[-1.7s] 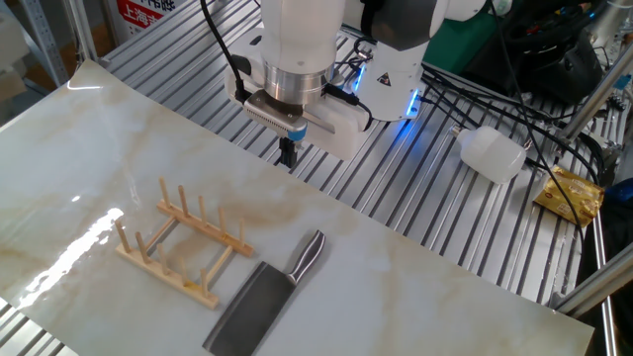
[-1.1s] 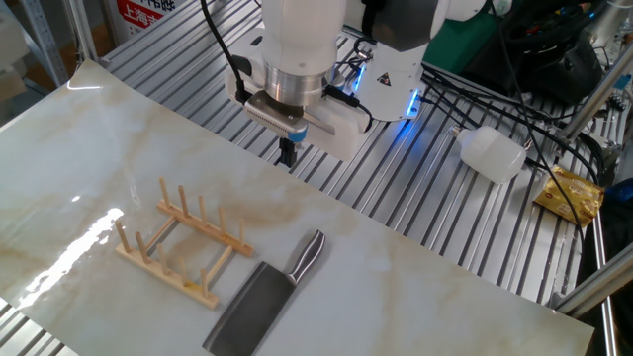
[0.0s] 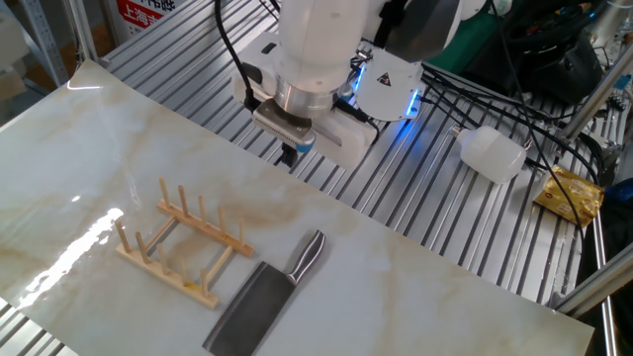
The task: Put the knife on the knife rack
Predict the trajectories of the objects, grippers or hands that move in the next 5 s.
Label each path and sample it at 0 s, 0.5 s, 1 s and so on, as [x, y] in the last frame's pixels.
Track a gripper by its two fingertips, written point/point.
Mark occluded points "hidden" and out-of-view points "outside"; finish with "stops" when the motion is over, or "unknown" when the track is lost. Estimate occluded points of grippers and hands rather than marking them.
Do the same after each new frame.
gripper: [287, 162]/[287, 162] [289, 170]/[289, 170] [291, 181]/[291, 181] [291, 196]/[291, 196] [291, 206]/[291, 206] [292, 211]/[292, 211] [293, 213]/[293, 213] [300, 218]/[300, 218] [300, 218]/[300, 218] [300, 223]/[300, 223] [298, 241]/[298, 241]

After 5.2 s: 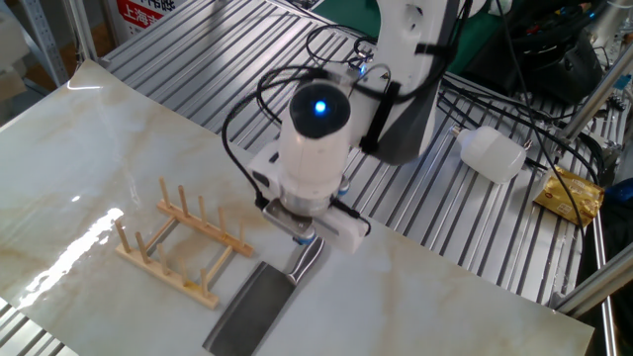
gripper: [298, 243]/[298, 243] [296, 257]/[296, 257] [295, 263]/[295, 263] [297, 261]/[297, 261] [297, 262]/[297, 262] [297, 262]/[297, 262] [297, 262]/[297, 262] [281, 252]/[318, 276] [285, 255]/[322, 280] stops

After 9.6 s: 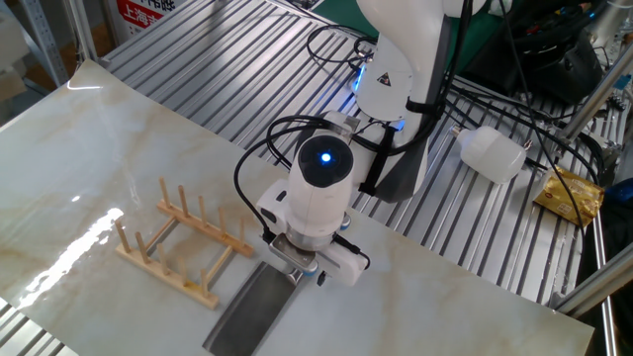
gripper: [283, 258]/[319, 282] [283, 258]/[319, 282] [283, 258]/[319, 282] [300, 270]/[300, 270] [300, 270]/[300, 270] [300, 270]/[300, 270] [297, 268]/[302, 272] [283, 258]/[319, 282] stops

